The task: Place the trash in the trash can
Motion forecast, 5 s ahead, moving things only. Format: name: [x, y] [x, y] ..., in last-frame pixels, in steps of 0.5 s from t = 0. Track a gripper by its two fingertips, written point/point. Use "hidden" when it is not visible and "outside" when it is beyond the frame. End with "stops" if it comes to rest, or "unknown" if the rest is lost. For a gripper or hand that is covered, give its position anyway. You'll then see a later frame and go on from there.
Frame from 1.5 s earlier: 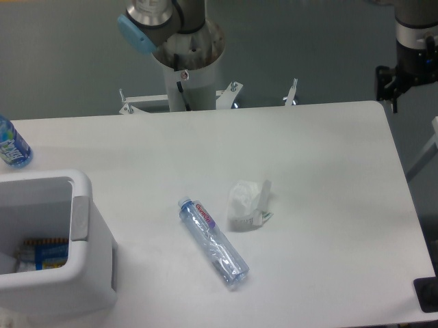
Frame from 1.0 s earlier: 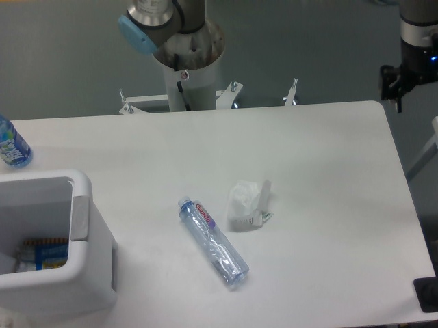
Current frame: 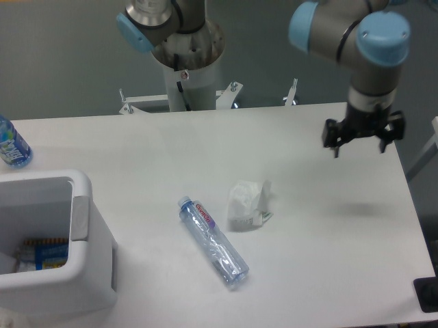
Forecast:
crumpled white plastic wrapper: [249, 204] [249, 204] [249, 204] [249, 204] [249, 204] [260, 209] [274, 215] [302, 231] [219, 215] [38, 215] [28, 230]
gripper: [382, 150]/[338, 154] [338, 169]/[298, 173] [303, 179]/[264, 178] [280, 187]/[243, 184] [279, 187]/[251, 185] [273, 189]/[273, 189] [290, 192]/[290, 192] [306, 209]/[306, 209] [239, 187]/[239, 187] [67, 189]/[67, 189] [56, 185]/[13, 175]

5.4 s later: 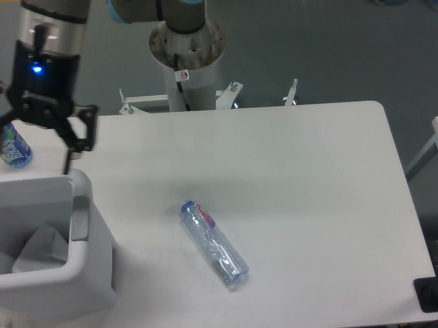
clear plastic bottle with red label: [214, 243] [214, 243] [214, 243] [214, 243] [214, 243] [214, 243] [214, 243] [214, 243] [219, 238] [226, 235] [248, 238]
gripper: [60, 168]/outside [252, 177]/[203, 189] [318, 207]/[282, 226] [318, 238]/[288, 260] [301, 247]/[269, 267] [279, 254]/[245, 272] [258, 257]/[223, 272] [251, 258]/[217, 273] [249, 261]/[225, 271] [248, 263]/[230, 271] [274, 261]/[254, 270]

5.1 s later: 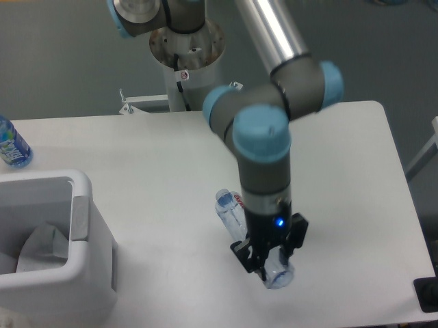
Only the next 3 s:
clear plastic bottle with red label: [254, 239] [254, 229] [137, 221] [53, 227] [36, 245] [45, 254] [52, 255]
gripper: [284, 266]/[264, 276] [293, 241]/[266, 253] [154, 237]/[114, 243] [40, 251]/outside [30, 266]/outside [71, 258]/outside [254, 214]/[206, 233]

